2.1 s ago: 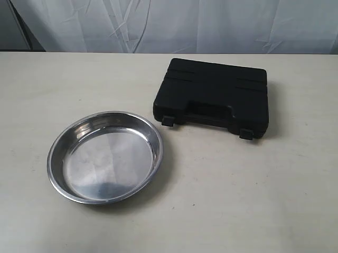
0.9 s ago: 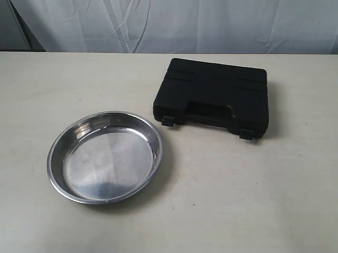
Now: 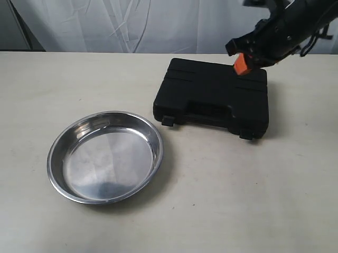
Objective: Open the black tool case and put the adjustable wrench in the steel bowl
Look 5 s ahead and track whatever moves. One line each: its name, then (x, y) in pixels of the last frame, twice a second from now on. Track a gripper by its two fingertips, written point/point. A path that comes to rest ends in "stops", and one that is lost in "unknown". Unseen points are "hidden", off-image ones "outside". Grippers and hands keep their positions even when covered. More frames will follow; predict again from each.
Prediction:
black tool case: (213, 98) (213, 98) (213, 98) (213, 98) (213, 98) (214, 99) (215, 102) (221, 107) (227, 112) (226, 119) (226, 120)
robot's right gripper: (233, 70)/(233, 70) (200, 111)/(200, 111) (199, 117)/(204, 106) (203, 118)/(211, 102) (205, 127)/(212, 111) (206, 130)/(211, 119) (209, 129)/(212, 122) (211, 123)/(216, 116) (236, 65)/(237, 65) (214, 102)/(215, 101) (201, 146)/(214, 137)

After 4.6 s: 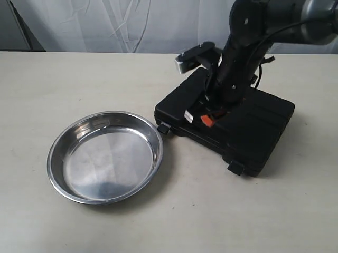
black tool case: (226, 120) (226, 120) (228, 118) (232, 114) (255, 101) (271, 99) (284, 95) (291, 100) (301, 113) stops
adjustable wrench with black handle: hidden hidden hidden (236, 124) (242, 124) (249, 121) (257, 116) (259, 114) stops
robot's right gripper: (205, 122)/(214, 116) (203, 147)/(215, 138) (206, 144)/(213, 139) (213, 113)/(220, 107) (268, 48)/(274, 42) (294, 36)/(301, 29) outside outside (296, 50)/(298, 49) (254, 118)/(255, 118) (282, 75)/(282, 75)

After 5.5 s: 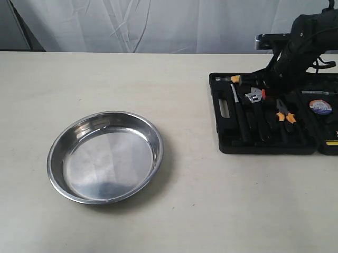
adjustable wrench with black handle: (259, 114) (259, 114) (259, 113) (259, 112) (263, 107) (263, 104) (158, 110) (122, 147) (118, 158) (116, 160) (115, 161)
robot's right gripper: (264, 96)/(264, 96) (262, 105)/(265, 105) (252, 106)/(269, 106) (252, 110)/(266, 109) (256, 103)/(267, 102) (258, 95)/(269, 95) (144, 100)/(154, 96) (97, 149)/(107, 144) (112, 148)/(122, 141) (109, 79)/(109, 79) (172, 60)/(172, 60)

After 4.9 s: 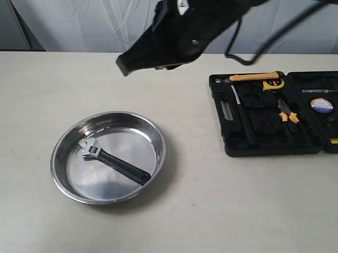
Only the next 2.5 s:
robot's right gripper: (154, 62)/(154, 62) (236, 129)/(237, 129) (240, 108)/(240, 108) (323, 124)/(324, 124) outside outside

